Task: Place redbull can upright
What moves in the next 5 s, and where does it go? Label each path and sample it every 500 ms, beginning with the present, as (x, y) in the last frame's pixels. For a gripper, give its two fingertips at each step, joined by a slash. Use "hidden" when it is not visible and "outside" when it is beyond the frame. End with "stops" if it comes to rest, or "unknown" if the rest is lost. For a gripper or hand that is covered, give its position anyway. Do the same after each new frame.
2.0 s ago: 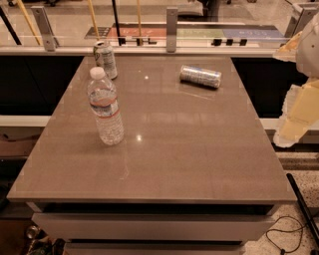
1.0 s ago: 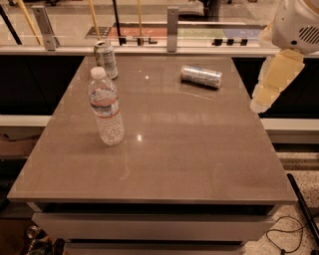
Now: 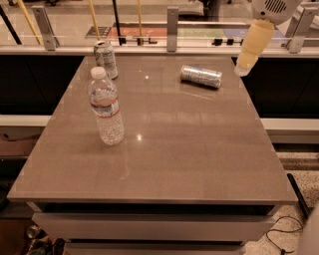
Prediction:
robot gripper with yellow fingers: (240, 73)/(252, 30) (232, 76)/(241, 37) (224, 82)/(233, 45) (222, 81)/(231, 46) (216, 81)/(224, 48) (208, 81)/(216, 51) (198, 84)/(207, 55) (191, 88)/(201, 60) (190, 87)/(198, 64) (191, 83)/(196, 68) (190, 82)/(195, 69)

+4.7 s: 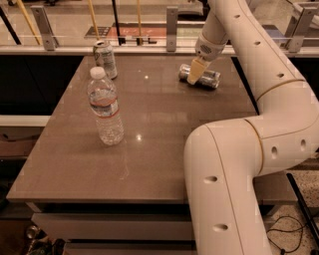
silver and blue Red Bull can: (199, 76) (198, 75) (199, 74) (203, 69) (211, 61) (216, 53) (212, 43) (209, 41) (207, 45) (205, 49) (205, 50)
robot gripper with yellow fingers: (191, 82)/(195, 69) (190, 81)/(194, 69) (191, 79)/(195, 67) (194, 75)/(199, 63) (202, 66)/(207, 55) (206, 57)/(212, 46) (202, 49)/(210, 36) (199, 46)/(207, 34) (197, 50)/(205, 36) (196, 53)/(204, 40) (196, 54)/(204, 41)

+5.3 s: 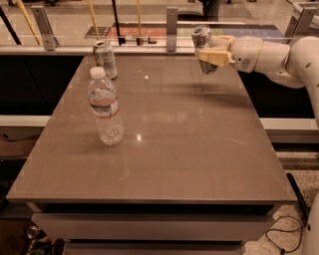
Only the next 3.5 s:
silver and blue Red Bull can: (205, 50) (205, 52) (205, 55) (206, 59) (206, 62) stops
robot gripper with yellow fingers: (196, 53)/(204, 41) (197, 55)/(205, 43) (198, 57)/(205, 46) (198, 60)/(205, 50) (198, 62)/(206, 53) stops

